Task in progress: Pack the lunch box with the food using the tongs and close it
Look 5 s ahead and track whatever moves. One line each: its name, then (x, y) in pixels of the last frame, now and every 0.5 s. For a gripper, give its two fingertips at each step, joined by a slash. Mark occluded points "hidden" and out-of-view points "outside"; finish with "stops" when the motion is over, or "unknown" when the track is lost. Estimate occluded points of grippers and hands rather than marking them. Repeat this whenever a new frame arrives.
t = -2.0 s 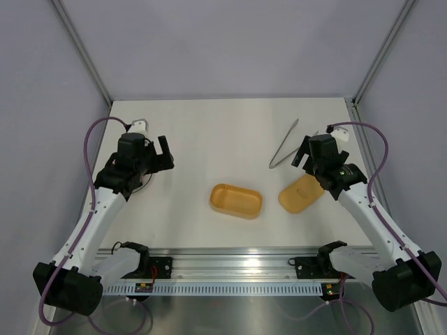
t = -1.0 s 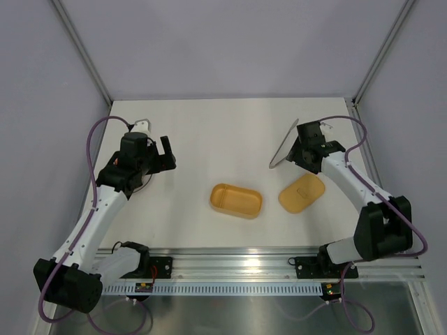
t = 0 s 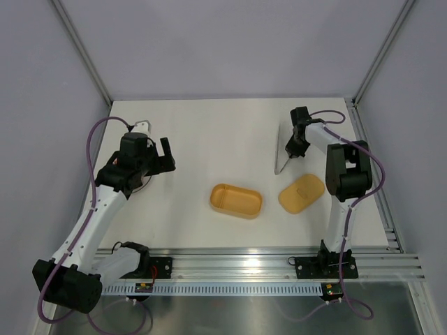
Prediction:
metal tongs: (285, 149) (237, 138) (219, 151) (220, 153) (220, 154) (220, 154) (220, 154) (220, 153) (218, 152) (212, 153) (208, 153)
robot's left gripper: (149, 165)/(174, 161) (145, 162)/(170, 156) (146, 168)/(170, 160) (150, 169)/(175, 161) (188, 160)/(213, 155) (211, 157)/(233, 152) (212, 163)/(233, 157) (209, 166)/(228, 160) (209, 161)/(225, 155) (198, 160)/(219, 156) (198, 161)/(217, 155)
robot's right gripper: (291, 157)/(291, 157) (248, 144)/(248, 144) (228, 156)/(229, 155) (225, 150)/(239, 149) (273, 146)/(295, 151) (274, 160)/(297, 165) (275, 161)/(299, 167) (276, 164)/(299, 169) (276, 166)/(299, 171) (275, 167)/(298, 173) (275, 171)/(298, 176)

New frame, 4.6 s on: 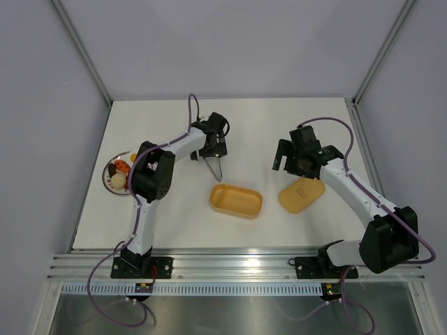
metal tongs: (210, 153) (207, 153) (205, 153) (194, 154) (171, 156) (152, 152) (149, 149) (149, 150) (149, 154) (149, 157) (148, 160)
robot's left gripper: (197, 159)/(218, 156) (198, 161)/(216, 154) (199, 160)/(215, 152) (200, 154)/(202, 154) (171, 142)/(177, 141) (148, 160)/(157, 159) (145, 157)/(155, 156) (149, 153)/(158, 152) (152, 156)/(160, 155) (148, 161)/(157, 161) (145, 160)/(154, 160)
robot's right gripper: (275, 168)/(298, 173) (275, 171)/(298, 176) (276, 175)/(299, 181) (277, 177)/(300, 183) (277, 173)/(300, 179) (275, 170)/(298, 175) (273, 168)/(296, 174) (273, 168)/(295, 174) stops

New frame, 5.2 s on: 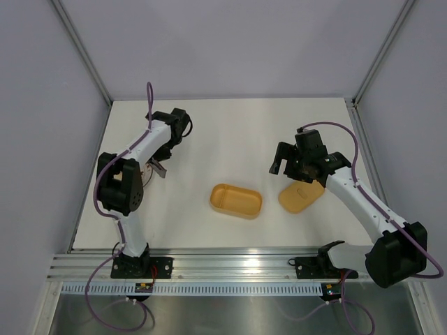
metal tongs: (147, 161) (146, 167) (146, 170) (145, 172) (144, 173) (145, 175) (145, 179) (144, 184) (146, 174) (147, 169) (146, 173)
robot's left gripper: (144, 162)/(152, 161) (142, 168)/(151, 168) (144, 170)/(150, 170) (141, 171)/(145, 171) (140, 172)/(145, 172) (137, 173)/(149, 173) (138, 180)/(150, 180) (138, 182)/(147, 183) (143, 178)/(152, 179) (146, 172)/(155, 172) (142, 177)/(152, 178)

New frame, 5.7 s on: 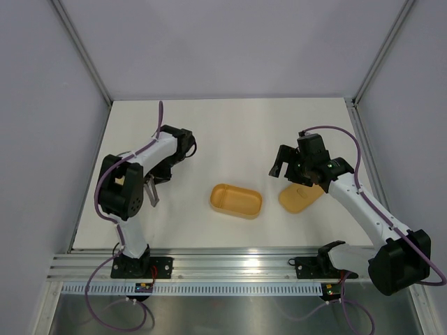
metal tongs: (146, 179) (147, 177) (151, 171) (152, 172) (153, 172) (153, 172) (151, 171) (150, 163) (149, 158) (169, 160) (176, 156)
toy fried egg: hidden hidden hidden hidden hidden hidden hidden (135, 143) (137, 139) (164, 137) (175, 128)
robot's left gripper: (142, 182)/(152, 184) (143, 182)/(153, 183) (149, 174)/(158, 176) (148, 174)/(158, 177) (148, 171)/(157, 175) (147, 171)/(155, 174) (146, 171)/(151, 173) (148, 167)/(151, 168) (147, 158)/(150, 159) (176, 160)/(180, 161) (173, 158)/(178, 159)
robot's right gripper: (270, 173)/(292, 179) (270, 174)/(292, 180) (270, 174)/(292, 180) (270, 174)/(292, 180) (270, 174)/(292, 180) (270, 174)/(292, 180) (270, 175)/(292, 181) (270, 175)/(292, 181) (270, 175)/(292, 181) (272, 177)/(294, 182) (256, 226)/(278, 226)

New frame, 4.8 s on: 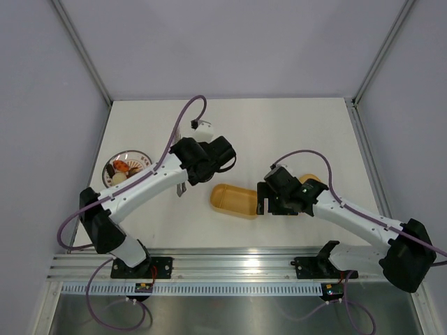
metal tongs: (180, 161) (173, 155) (163, 157) (176, 169) (206, 186) (210, 190) (213, 193) (214, 194) (222, 193) (227, 184) (187, 164)
orange lunch box: (236, 201) (232, 197) (218, 183) (211, 176) stops
toy fried egg: (179, 135) (172, 127) (160, 130) (175, 145) (208, 166) (212, 170) (214, 173) (215, 175) (217, 177) hidden (217, 177)
robot's left gripper: (176, 162)/(180, 163) (173, 157)/(177, 158) (155, 157)/(160, 158) (170, 166)/(174, 167) (202, 186)/(205, 189) (207, 191)/(211, 193) (207, 193)/(212, 196) (206, 192)/(214, 198) (215, 191)/(225, 198) (224, 187)/(228, 189) (194, 164)/(195, 164)
robot's right gripper: (258, 211)/(280, 212) (247, 220)/(269, 218) (216, 188)/(237, 184) (251, 171)/(274, 175) (289, 182)/(311, 193) (292, 186)/(314, 197) (291, 187)/(314, 198) (291, 187)/(314, 198) (292, 187)/(314, 198) (292, 187)/(314, 198) (288, 188)/(310, 198)

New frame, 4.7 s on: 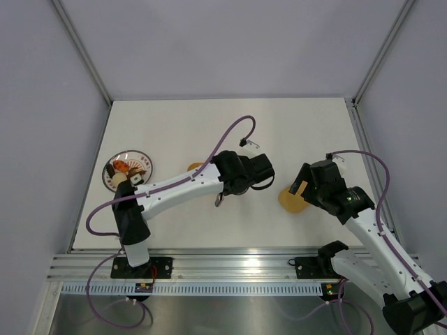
metal tongs: (228, 179) (160, 154) (140, 164) (137, 168) (134, 171) (132, 174) (132, 176) (133, 178) stops
robot's left gripper: (222, 181)/(222, 181) (157, 162)/(158, 162) (133, 180)/(134, 180) (138, 180)/(141, 180) (137, 185)/(143, 182) (133, 187)/(142, 183) (135, 189)/(146, 185) (135, 191)/(146, 187) stops
robot's right gripper: (292, 187)/(314, 198) (283, 185)/(306, 194) (269, 179)/(291, 185) (265, 177)/(287, 182) (263, 174)/(284, 179) stops

